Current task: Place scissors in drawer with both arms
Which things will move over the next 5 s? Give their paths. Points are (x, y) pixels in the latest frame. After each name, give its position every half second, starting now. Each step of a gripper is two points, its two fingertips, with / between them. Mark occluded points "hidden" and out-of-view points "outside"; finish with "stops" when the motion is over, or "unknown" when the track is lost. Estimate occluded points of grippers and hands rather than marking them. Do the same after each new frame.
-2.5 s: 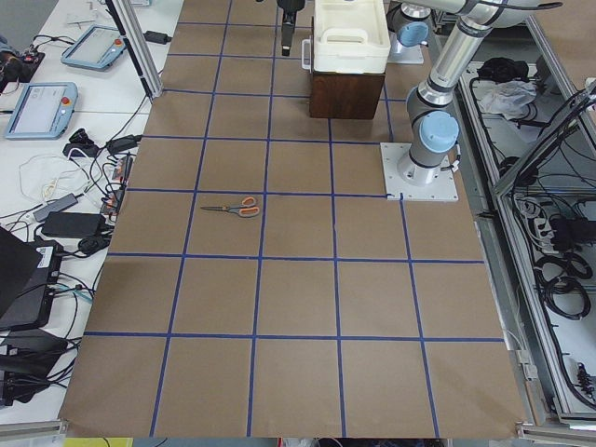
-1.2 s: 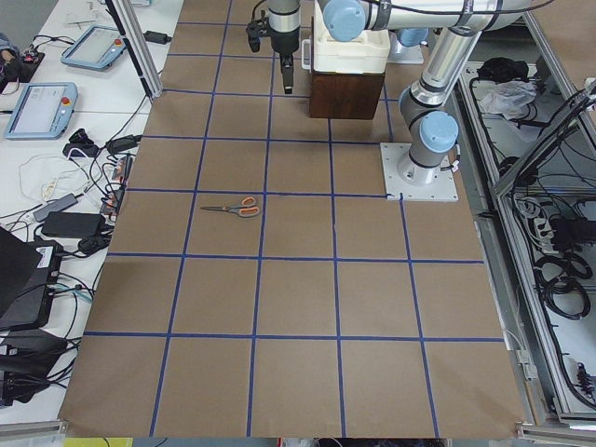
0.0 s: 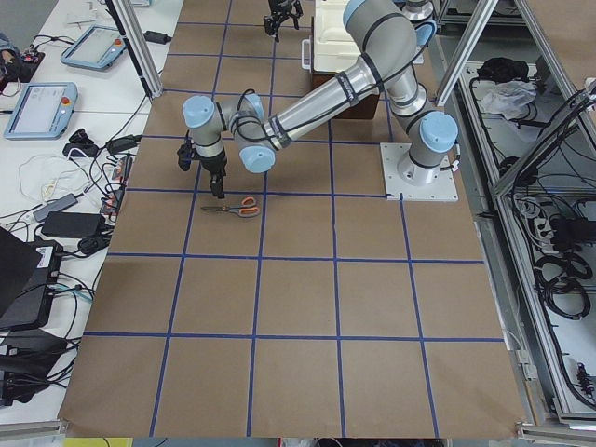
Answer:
orange-handled scissors: (235, 209) (235, 209) (235, 209) (235, 209) (235, 209) (235, 208) (235, 207) (238, 186) (242, 153) (256, 118) (270, 83)
robot's left gripper: (224, 194)/(225, 173) (227, 215)/(228, 194) (229, 216)/(230, 196) (230, 215)/(231, 202) (231, 215)/(232, 204) (233, 214)/(234, 205) (232, 212)/(233, 205) (229, 199)/(230, 191) (234, 157)/(238, 150) (246, 112)/(253, 107) (262, 77)/(271, 74)
robot's right gripper: (279, 40)/(297, 28) (280, 55)/(299, 45) (282, 63)/(301, 52) (285, 64)/(304, 52) (288, 64)/(307, 52) (289, 65)/(308, 53) (290, 66)/(309, 54) (291, 68)/(309, 56) (290, 69)/(308, 57) (283, 70)/(302, 60) (278, 70)/(297, 60)

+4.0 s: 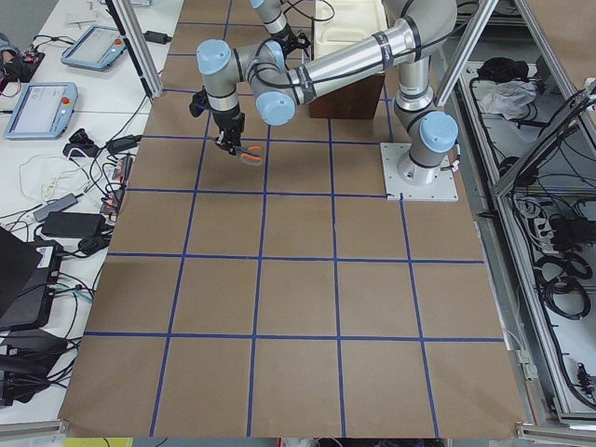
orange-handled scissors: (242, 152) (256, 116) (270, 82) (276, 74) (281, 65) (283, 61) stops
wooden drawer with white handle: (331, 61) (327, 61) (323, 61) (319, 61) (315, 61) (310, 61) (305, 61) (300, 61) (296, 61) (292, 61) (290, 61)
robot's left gripper: (234, 155)/(238, 148) (247, 110)/(254, 106) (263, 76)/(272, 72) (273, 60)/(283, 57) stops
robot's right gripper: (290, 69)/(308, 57) (283, 70)/(302, 60) (278, 70)/(297, 60) (274, 70)/(293, 60) (270, 71)/(289, 62) (264, 70)/(283, 62) (260, 68)/(279, 60) (255, 68)/(274, 60) (251, 68)/(271, 59) (248, 68)/(267, 59) (246, 67)/(265, 59)

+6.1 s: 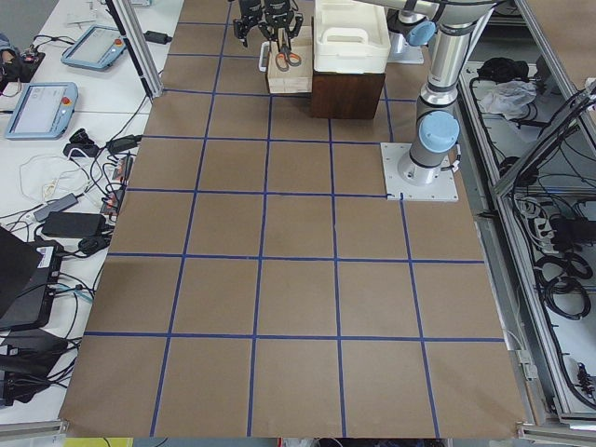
orange-handled scissors: (287, 55) (289, 54) (290, 54) (292, 54) (296, 57) (297, 63) stops
robot's left gripper: (280, 52)/(289, 51) (280, 51)/(289, 49) (284, 47)/(292, 46) (288, 50)/(295, 49) (293, 53)/(300, 51) (293, 54)/(303, 52) (288, 49)/(308, 46) (275, 39)/(298, 37) (254, 39)/(277, 32) (263, 38)/(271, 23) (273, 44)/(272, 26)
robot's right gripper: (247, 49)/(265, 41) (248, 23)/(260, 12) outside outside outside outside outside outside outside outside outside

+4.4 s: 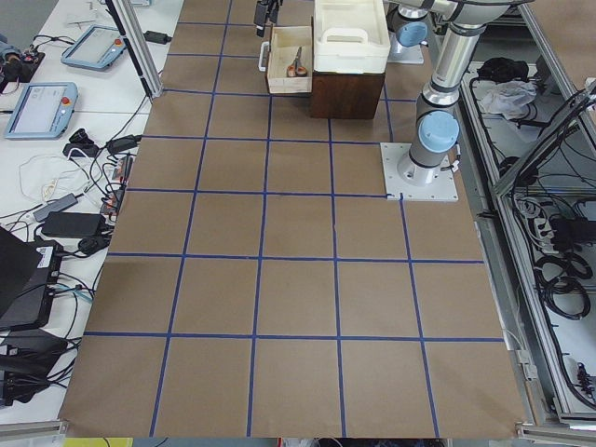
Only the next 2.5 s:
robot's left gripper: (261, 37)/(271, 24) (272, 43)/(272, 26) (284, 46)/(280, 27) (291, 51)/(289, 32) stops

